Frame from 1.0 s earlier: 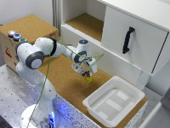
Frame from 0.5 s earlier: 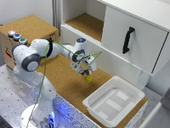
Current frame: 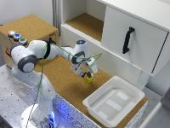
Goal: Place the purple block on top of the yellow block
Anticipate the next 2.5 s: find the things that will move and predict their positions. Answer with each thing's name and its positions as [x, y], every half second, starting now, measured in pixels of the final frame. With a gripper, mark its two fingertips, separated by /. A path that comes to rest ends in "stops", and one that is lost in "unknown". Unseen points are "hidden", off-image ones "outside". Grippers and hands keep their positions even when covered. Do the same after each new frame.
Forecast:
gripper: [92, 72]/[90, 70] [98, 76]/[95, 75] [97, 75]/[94, 73] [94, 74]/[91, 72] stops

